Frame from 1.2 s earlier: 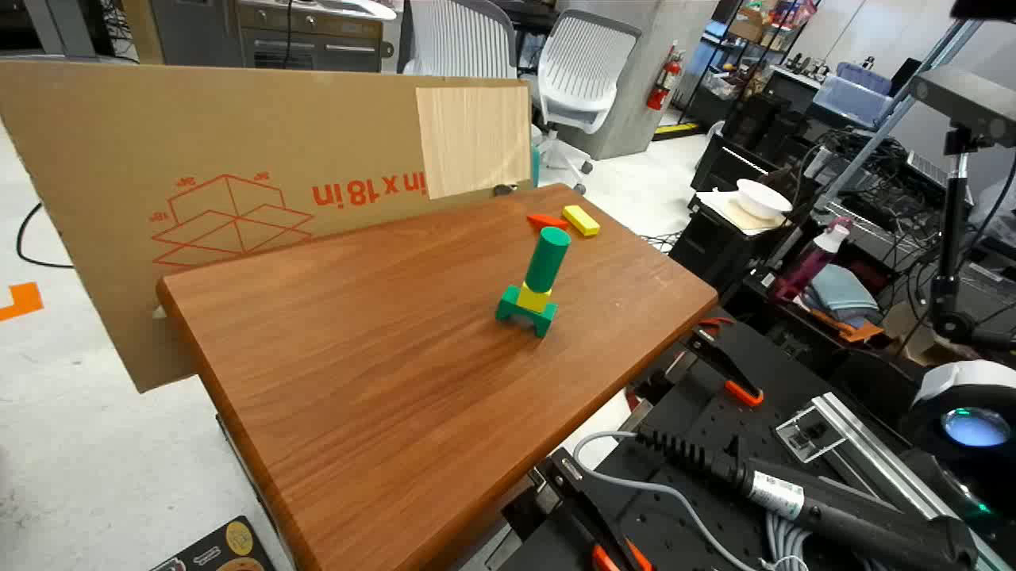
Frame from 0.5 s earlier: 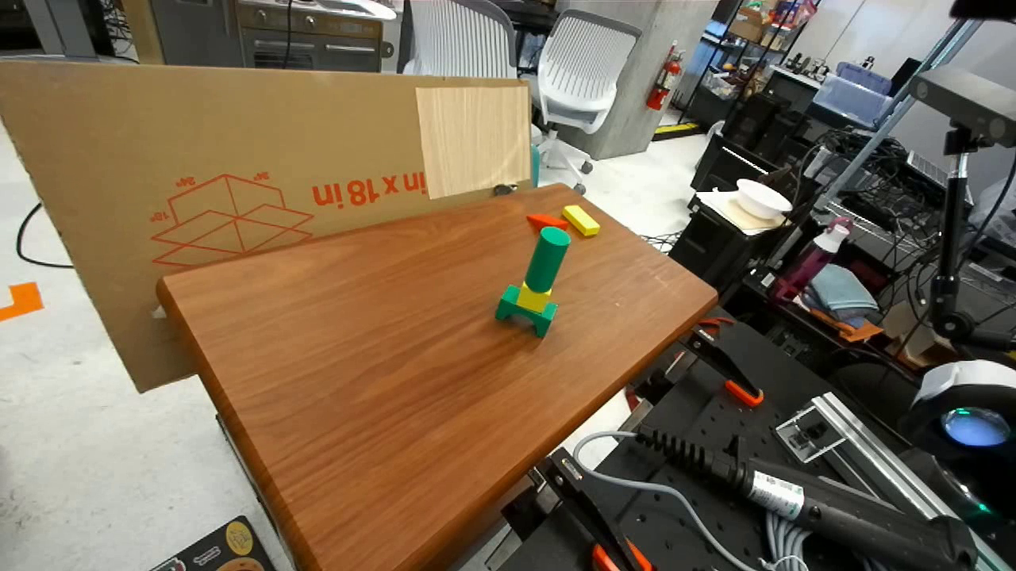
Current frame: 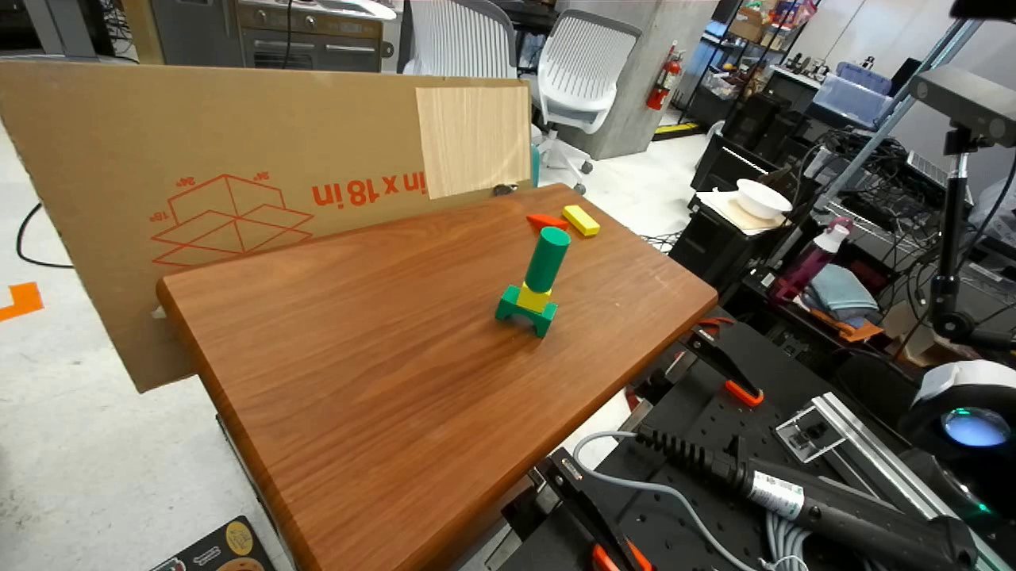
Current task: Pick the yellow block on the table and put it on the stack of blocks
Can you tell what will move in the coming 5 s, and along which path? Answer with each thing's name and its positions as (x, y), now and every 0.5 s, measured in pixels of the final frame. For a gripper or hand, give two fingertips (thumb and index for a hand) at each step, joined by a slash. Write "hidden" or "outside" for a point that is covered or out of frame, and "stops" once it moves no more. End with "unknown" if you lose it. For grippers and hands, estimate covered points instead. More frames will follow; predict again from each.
yellow rectangular block: (581, 220) (581, 220) (581, 220) (581, 220) (581, 220) (581, 220) (581, 220) (581, 220) (581, 220) (583, 219) (597, 196)
human hand: outside outside outside outside outside outside (1010, 235)/(999, 249) (1002, 243)/(982, 250) (998, 248)/(975, 253) outside outside
gripper: outside/(993, 9) outside/(993, 9) outside/(928, 20) (774, 101)/(719, 129) (674, 178)/(623, 198) (638, 204)/(592, 220) (614, 209)/(572, 222) (612, 206)/(575, 218) (594, 218)/(566, 228) (586, 215)/(573, 220) (596, 205)/(582, 209)

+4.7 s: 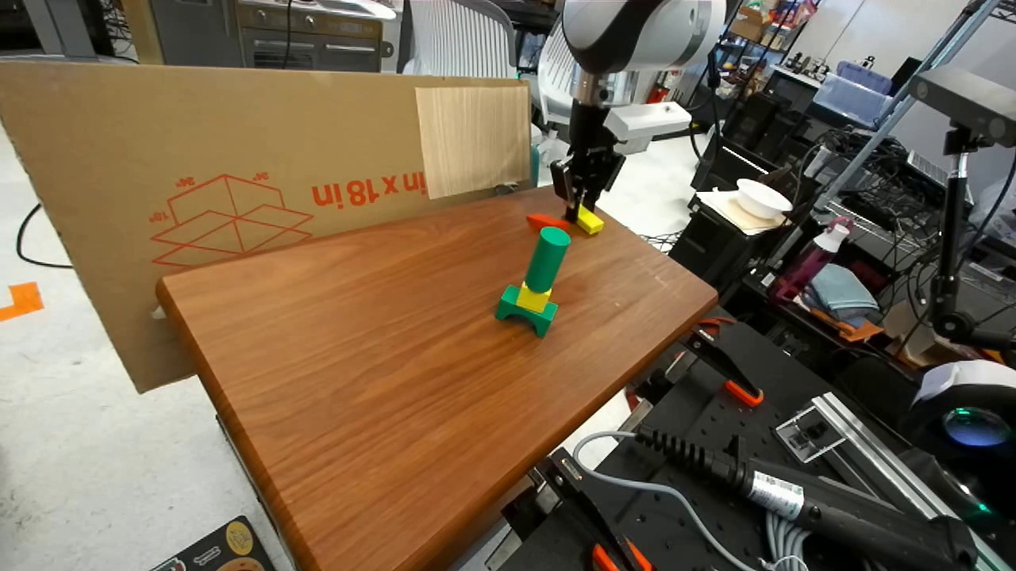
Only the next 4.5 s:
yellow rectangular block: (584, 219) (604, 185) (605, 131) (591, 96) (559, 117) (564, 173) (576, 208) (576, 223) (567, 230) (564, 232)
gripper: (587, 215)/(574, 220) (605, 186)/(591, 190) (628, 119)/(612, 122) (585, 85)/(564, 87) (558, 112)/(535, 116) (558, 169)/(536, 174) (577, 207)/(557, 215) (574, 216)/(553, 223) (566, 225)/(544, 234) (580, 206)/(530, 225)

